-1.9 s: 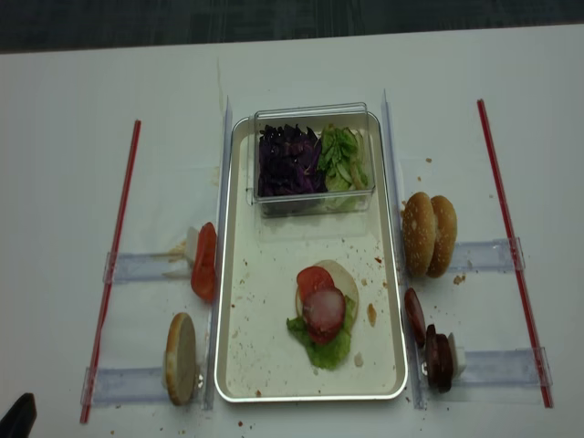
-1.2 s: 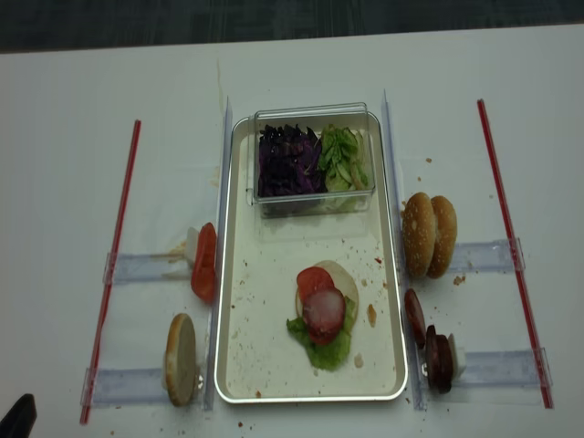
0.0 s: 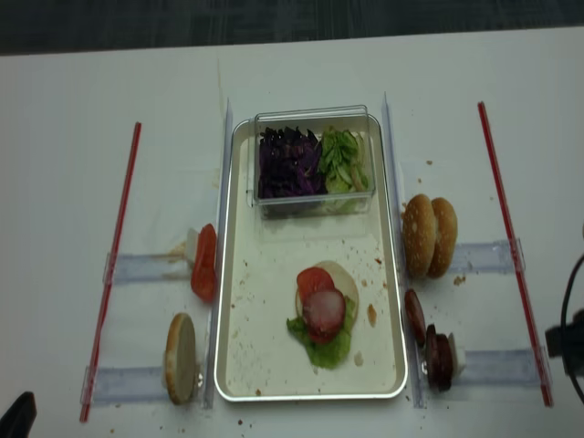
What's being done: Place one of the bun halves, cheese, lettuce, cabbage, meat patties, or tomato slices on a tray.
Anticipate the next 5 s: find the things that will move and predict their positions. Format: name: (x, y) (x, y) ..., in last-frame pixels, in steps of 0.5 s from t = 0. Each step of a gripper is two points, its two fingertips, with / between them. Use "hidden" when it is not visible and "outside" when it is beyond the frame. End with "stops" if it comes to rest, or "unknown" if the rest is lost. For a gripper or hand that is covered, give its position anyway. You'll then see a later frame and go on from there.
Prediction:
sesame bun top: (419, 235) (419, 235) (419, 235) (419, 235) (419, 235) (419, 235) (419, 235) (419, 235) (418, 235) (417, 235) (416, 222)
right gripper: outside (550, 261)/(582, 258) (533, 217)/(571, 213) (467, 210)/(506, 204) (414, 216)/(453, 210) (407, 221)/(446, 218) (407, 227)/(446, 227) (402, 235)/(441, 235) (404, 239)/(432, 239) (410, 241)/(428, 239) (411, 229)/(426, 227)

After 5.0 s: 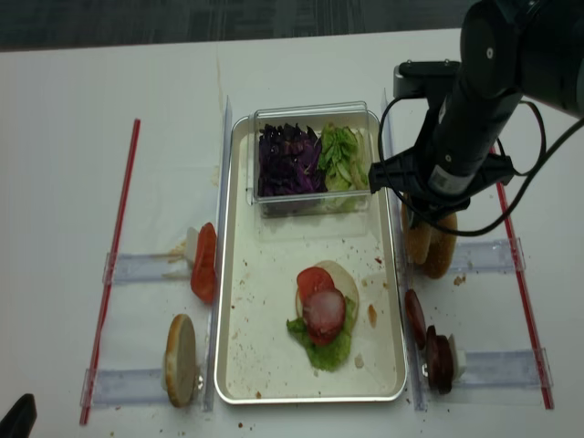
sesame bun top: (416, 221) (398, 223) (322, 216) (306, 230) (311, 255) (317, 282) (322, 291) (326, 296) (330, 300) (333, 303) (335, 305)
right gripper: (411, 228)/(426, 225) (394, 230)/(410, 226) (323, 222)/(338, 222) (308, 235)/(323, 235) (312, 260)/(328, 260) (317, 287)/(333, 287) (322, 296)/(339, 296) (325, 301)/(344, 302) (329, 305)/(350, 307) (334, 310)/(365, 310) (335, 313)/(377, 312)

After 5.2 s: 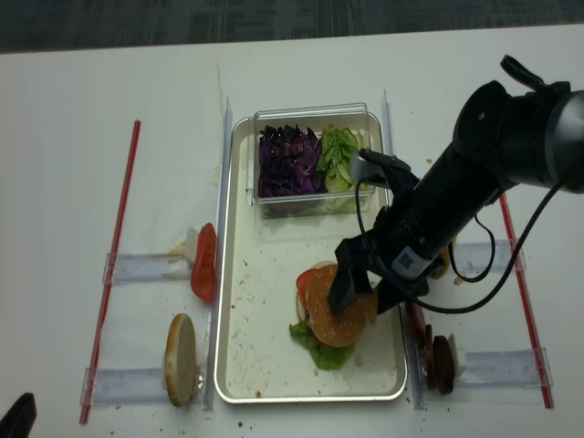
right gripper: (334, 314)/(379, 313) (332, 312)/(381, 310) (331, 308)/(382, 304) (331, 291)/(383, 287) (345, 265)/(396, 265) (401, 243)/(437, 252) (463, 227)/(484, 237) (495, 234)/(520, 239) (534, 270)/(564, 279) (553, 358)/(577, 393) (570, 360)/(582, 394)

